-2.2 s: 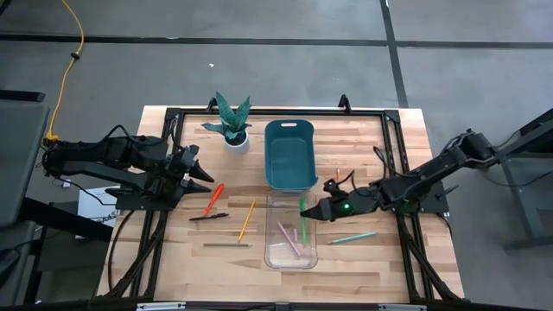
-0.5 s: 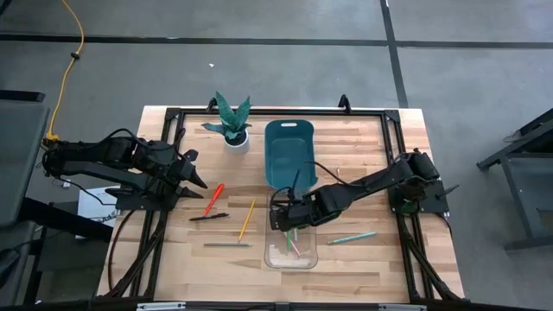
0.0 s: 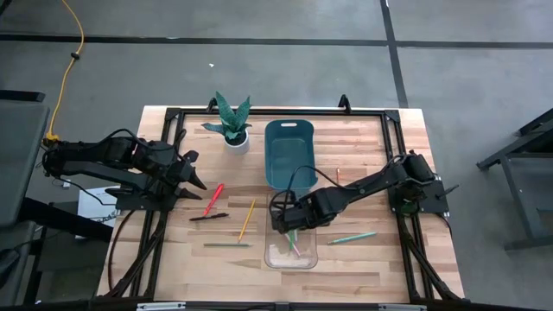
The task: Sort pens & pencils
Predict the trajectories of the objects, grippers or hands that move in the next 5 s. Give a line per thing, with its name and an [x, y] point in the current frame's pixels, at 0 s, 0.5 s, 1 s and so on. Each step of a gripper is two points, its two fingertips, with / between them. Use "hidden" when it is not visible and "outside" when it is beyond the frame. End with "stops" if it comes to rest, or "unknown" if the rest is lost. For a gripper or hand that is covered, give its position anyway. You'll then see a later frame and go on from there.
robot's right gripper: [290, 223]/[293, 222] [289, 222]/[292, 222] [288, 223]/[291, 223] [286, 223]/[290, 223] [283, 221]/[287, 221] [278, 197]/[282, 196] [306, 173]/[309, 172] [335, 176]/[339, 176] [354, 175]/[357, 175] [361, 193]/[365, 194] [356, 188]/[360, 189]

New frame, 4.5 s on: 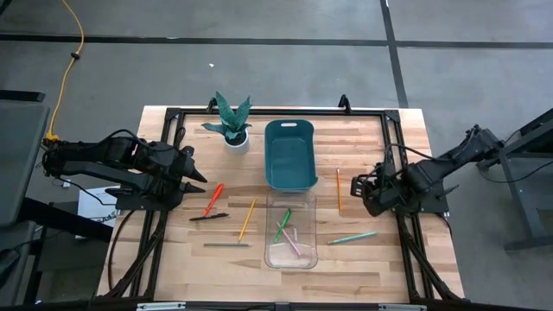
robot's right gripper: [361, 193]/[365, 194] [356, 188]/[360, 189] [341, 188]/[345, 188] [336, 186]/[339, 187] [333, 193]/[337, 192] [332, 191]/[335, 191] [333, 176]/[337, 176] [337, 166]/[341, 167] [337, 174]/[340, 175] stops

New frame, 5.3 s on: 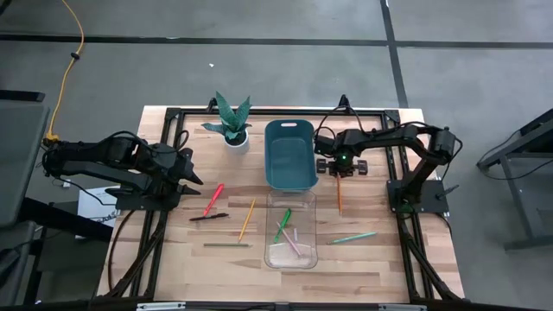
orange pencil: [339, 193] [339, 193] [339, 193] [339, 193] [339, 193] [339, 193] [338, 192] [338, 192] [338, 191] [337, 185] [338, 174]
robot's right gripper: [336, 176]/[339, 176] [336, 175]/[340, 175] [336, 177]/[339, 177] [336, 177]/[339, 177] [335, 177]/[339, 177] [335, 177]/[339, 177] [336, 177]/[337, 177] [337, 177]/[337, 177] [337, 176]/[337, 176] [337, 170]/[337, 170] [338, 160]/[338, 160]

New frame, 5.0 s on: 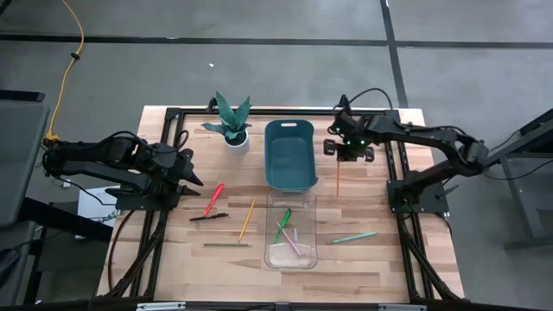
orange pencil: [338, 174] [331, 166] [324, 159] [317, 155] [307, 157] [300, 155] [295, 156] [294, 158] [292, 159] [287, 161] [287, 162]
robot's right gripper: [338, 160]/[338, 160] [338, 150]/[338, 150] [329, 141]/[329, 141] [320, 132]/[320, 132] [310, 135]/[310, 135] [299, 133]/[299, 133] [292, 133]/[292, 133] [291, 139]/[291, 139] [291, 139]/[292, 139] [289, 139]/[293, 139] [297, 123]/[300, 123]

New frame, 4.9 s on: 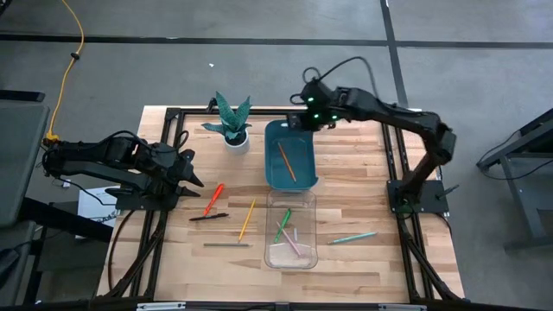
robot's left gripper: [203, 187]/[200, 196] [203, 188]/[200, 197] [203, 187]/[201, 195] [204, 186]/[202, 194] [204, 185]/[202, 193] [205, 181]/[204, 189] [205, 179]/[205, 186] stops
robot's right gripper: [293, 128]/[297, 128] [315, 122]/[318, 122] [328, 166]/[329, 167] [342, 207]/[345, 208] [357, 219]/[362, 219] [368, 217]/[372, 214] [373, 222]/[374, 218] [359, 236]/[358, 232] [348, 242]/[347, 237] [353, 239]/[353, 234] [355, 240]/[354, 235]

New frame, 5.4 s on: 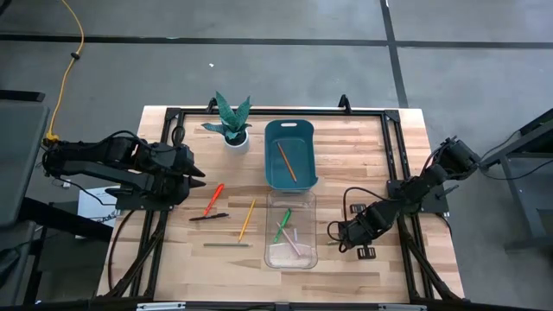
light teal pencil: [353, 238] [353, 238] hidden hidden hidden hidden hidden hidden [316, 182] [301, 157] [289, 136]
robot's left gripper: [205, 177]/[205, 184] [205, 176]/[205, 184] [205, 176]/[205, 184] [205, 176]/[205, 184] [205, 176]/[205, 184] [205, 177]/[205, 184] [204, 178]/[205, 185] [204, 178]/[205, 185] [204, 179]/[204, 187] [204, 184]/[203, 192] [203, 187]/[200, 195]
robot's right gripper: [356, 240]/[355, 235] [355, 238]/[354, 233] [356, 236]/[355, 233] [356, 235]/[356, 234] [354, 233]/[354, 233] [350, 235]/[350, 235] [357, 230]/[357, 230] [351, 218]/[351, 218] [316, 182]/[316, 182] [302, 153]/[302, 153] [287, 139]/[287, 139]

